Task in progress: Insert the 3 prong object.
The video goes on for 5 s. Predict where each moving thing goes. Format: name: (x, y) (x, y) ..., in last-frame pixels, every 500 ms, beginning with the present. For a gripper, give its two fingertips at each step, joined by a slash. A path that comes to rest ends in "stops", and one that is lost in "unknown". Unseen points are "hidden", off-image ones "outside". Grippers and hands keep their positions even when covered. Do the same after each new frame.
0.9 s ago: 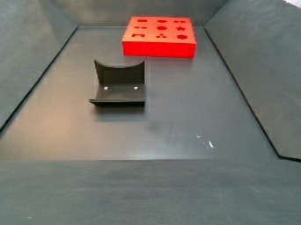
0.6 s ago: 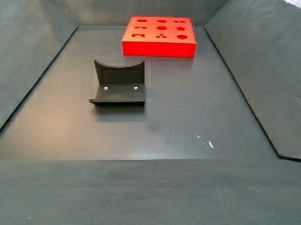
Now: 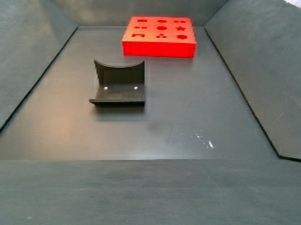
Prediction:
brown three-prong peg: hidden hidden (154, 1) (158, 2) (163, 4) (165, 6) (161, 10) (161, 14) (163, 16) (163, 18) (163, 20)
robot gripper: outside outside outside outside outside outside (153, 6)/(168, 5) (154, 7)/(169, 6) (155, 10)/(170, 9) (156, 13)/(171, 12) (156, 14)/(170, 13)

